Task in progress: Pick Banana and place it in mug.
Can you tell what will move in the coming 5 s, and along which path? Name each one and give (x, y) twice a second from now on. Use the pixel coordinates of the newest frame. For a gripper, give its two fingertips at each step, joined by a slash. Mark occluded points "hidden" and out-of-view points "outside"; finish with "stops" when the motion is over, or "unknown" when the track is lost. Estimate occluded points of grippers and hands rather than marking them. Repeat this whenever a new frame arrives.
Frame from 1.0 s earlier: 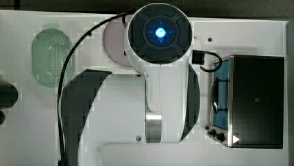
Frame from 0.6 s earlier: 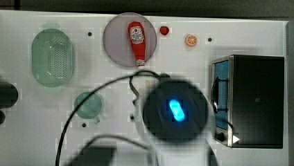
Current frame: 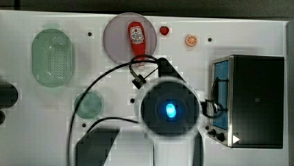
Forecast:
robot gripper: (147, 107)/(178, 104) (144, 95)/(168, 93) (144, 93)/(165, 89) (146, 93)/(163, 89) (147, 93)/(160, 90) (149, 93)/(158, 90) (150, 95)/(160, 93) (151, 98)/(163, 95) (132, 100)/(144, 98) (103, 101)/(114, 100) (74, 102)/(84, 103)

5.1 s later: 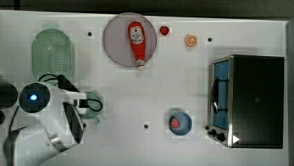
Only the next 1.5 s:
robot gripper: (67, 103)/(76, 104) (67, 102)/(82, 104) (68, 102)/(88, 104) (68, 101)/(93, 104)

